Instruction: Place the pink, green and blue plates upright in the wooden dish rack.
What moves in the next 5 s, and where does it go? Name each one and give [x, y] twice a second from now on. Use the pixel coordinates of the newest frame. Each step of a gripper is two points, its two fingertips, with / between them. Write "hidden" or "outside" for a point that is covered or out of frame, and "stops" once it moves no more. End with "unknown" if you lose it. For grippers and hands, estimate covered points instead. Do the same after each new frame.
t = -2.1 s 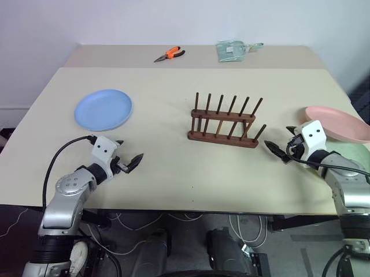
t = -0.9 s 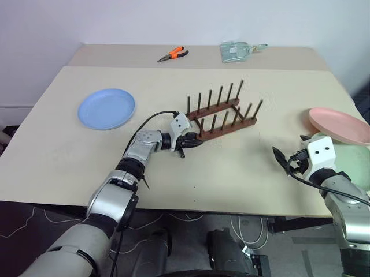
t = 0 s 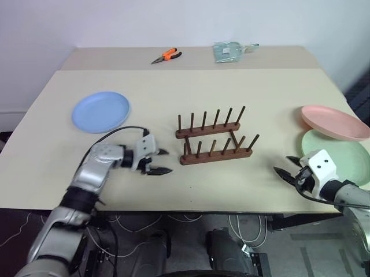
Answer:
wooden dish rack: [215, 140] [219, 131] [219, 122] [220, 121] [221, 120] [222, 119] stops
pink plate: [335, 123] [339, 128] [339, 129] [342, 127] [320, 95] [278, 59] [264, 77] [273, 81] [262, 103] stops
green plate: [337, 158] [341, 162] [341, 164] [343, 164] [344, 163] [345, 163] [345, 162] [345, 162] [345, 162] [346, 159] [347, 158]
blue plate: [101, 112] [108, 111] stops
left gripper: [169, 153]/[173, 171] [187, 159]/[190, 164] [193, 141]/[198, 146] [203, 139]/[206, 145] [196, 127]/[199, 133] [177, 112]/[181, 116] [178, 114]/[182, 118] [179, 118]/[184, 122] [182, 119]/[186, 124] [186, 122]/[190, 127] [188, 121]/[191, 126]
right gripper: [273, 167]/[286, 156] [250, 158]/[253, 155] [270, 138]/[275, 130] [320, 134]/[324, 122] [307, 113]/[313, 108] [270, 77]/[279, 76] [259, 83]/[267, 82] [267, 81]/[275, 81] [264, 87]/[280, 85] [296, 129]/[306, 123] [321, 163]/[327, 154]

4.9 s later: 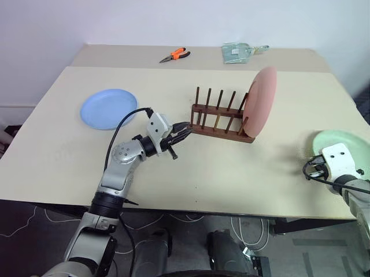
green plate: [347, 158] hidden [223, 65] [224, 80] [230, 95] [232, 98] [231, 97] [230, 97] [230, 97] [232, 98] [227, 96]
blue plate: [109, 109] [108, 109] [108, 109] [105, 110] [105, 110] [108, 109] [110, 106] [109, 102] [115, 107] [121, 106] [158, 71]
left gripper: [190, 123]/[193, 129] [179, 109]/[184, 114] [163, 115]/[168, 119] [166, 117]/[171, 122] [159, 116]/[174, 129] [92, 116]/[101, 108] [87, 125]/[87, 115] [90, 127]/[89, 121] [91, 122]/[95, 110] [100, 122]/[101, 117] [126, 75]/[128, 71]
right gripper: [321, 163]/[327, 154] outside [221, 47]/[228, 47] [220, 62]/[228, 63] [235, 41]/[260, 43] [195, 78]/[219, 50] [178, 105]/[199, 71] [182, 107]/[202, 74] [179, 108]/[198, 74] [177, 112]/[196, 78] [159, 124]/[165, 91]

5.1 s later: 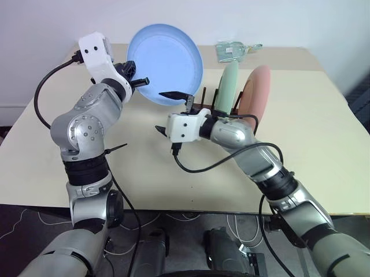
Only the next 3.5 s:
blue plate: [165, 65] [170, 69] [174, 61] [187, 47] [192, 72] [200, 86] [198, 90] [201, 91]
left gripper: [131, 65]/[134, 62] [106, 53]/[117, 45] [79, 53]/[101, 45] [124, 99]/[144, 109] [146, 112]/[164, 124] [152, 115]/[169, 128] [158, 119]/[175, 133] [159, 120]/[175, 134]
right gripper: [155, 126]/[158, 93] [158, 110]/[157, 100] [165, 87]/[166, 83] [179, 50]/[186, 49] [185, 60]/[192, 60] [194, 64]/[204, 65] [195, 46]/[216, 47] [213, 23]/[242, 16]

